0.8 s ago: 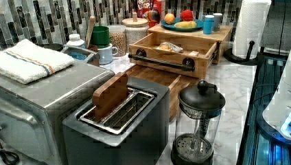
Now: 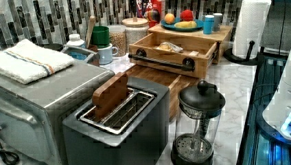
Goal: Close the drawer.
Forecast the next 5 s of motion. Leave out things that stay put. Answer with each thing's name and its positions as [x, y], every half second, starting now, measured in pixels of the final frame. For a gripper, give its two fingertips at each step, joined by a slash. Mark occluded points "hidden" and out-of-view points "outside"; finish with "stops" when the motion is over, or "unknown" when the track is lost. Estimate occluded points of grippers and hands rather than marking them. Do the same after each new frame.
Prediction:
wooden drawer with black handle: [173, 54] [173, 54] [173, 54] [173, 54] [173, 54] [173, 54] [174, 52] [177, 50] [181, 46] [184, 44] [185, 43]
black robot gripper: [135, 17]/[143, 15] [142, 37]/[152, 33] [147, 54]/[156, 49] [148, 64]/[151, 62] [145, 67]/[147, 64] [149, 73]/[150, 71] [155, 72]/[156, 69] [159, 67]/[159, 65] [164, 61]/[165, 59] [168, 57]/[169, 55] [171, 54]/[171, 52]

